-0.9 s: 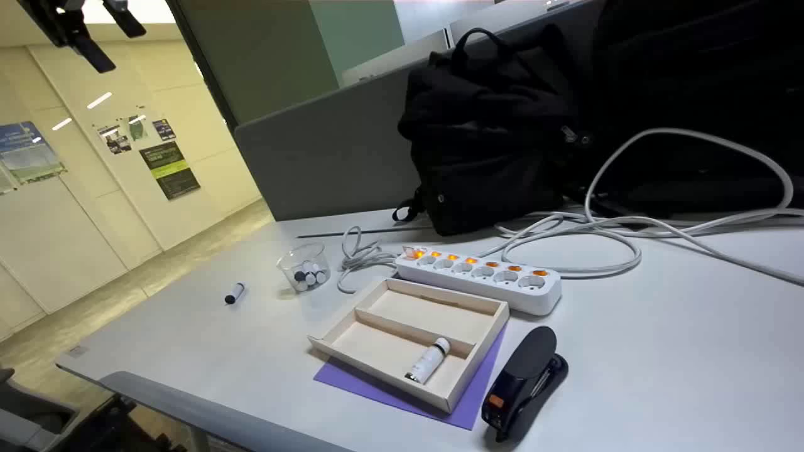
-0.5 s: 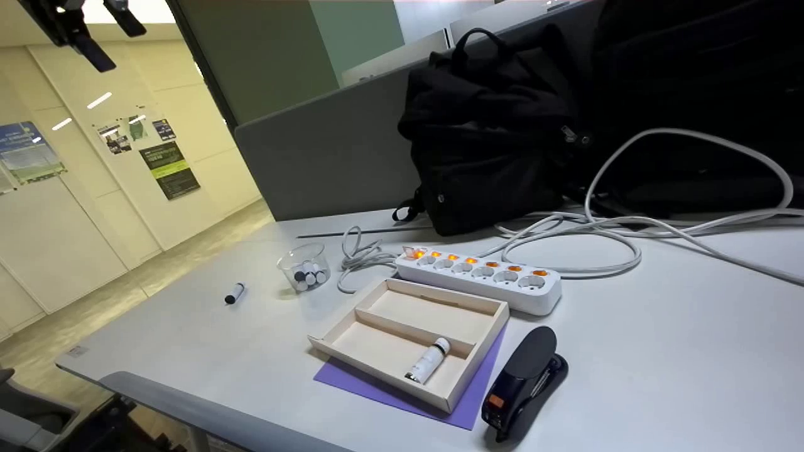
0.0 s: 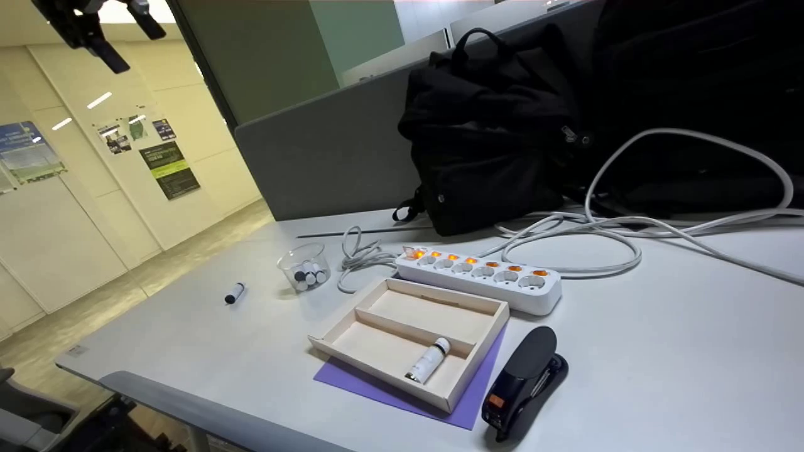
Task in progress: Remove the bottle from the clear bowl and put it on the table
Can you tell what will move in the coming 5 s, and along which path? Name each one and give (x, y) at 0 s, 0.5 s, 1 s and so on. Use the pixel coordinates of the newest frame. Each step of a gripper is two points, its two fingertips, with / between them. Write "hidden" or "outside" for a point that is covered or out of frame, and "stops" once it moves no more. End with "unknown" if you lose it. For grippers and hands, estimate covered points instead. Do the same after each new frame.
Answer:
gripper: (157, 35)/(123, 67) (280, 80)/(235, 104) (315, 111)/(271, 131) (313, 108)/(269, 128) (333, 160)/(291, 175) (351, 220)/(314, 230) (332, 213)/(293, 217) (329, 218)/(291, 223) (317, 230)/(289, 235) (308, 247)/(300, 249) (306, 265)/(300, 266)

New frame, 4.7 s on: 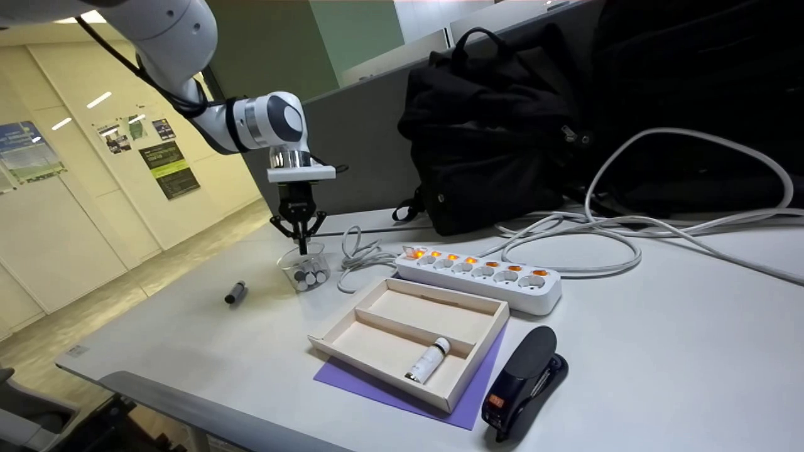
small bottle with dark cap: (303, 272) (305, 271) (307, 269) (309, 267) (311, 266) (313, 265) (308, 241) (287, 215) (280, 237) (276, 271) (278, 271)
gripper: (305, 255)/(304, 255) (308, 267)/(296, 269) (317, 264)/(290, 268) (312, 267)/(303, 268) (321, 264)/(302, 268) (318, 265)/(309, 267) (314, 244)/(305, 246) (295, 209)/(284, 210) (277, 238)/(266, 238) (282, 277)/(271, 278) (282, 278)/(272, 279)

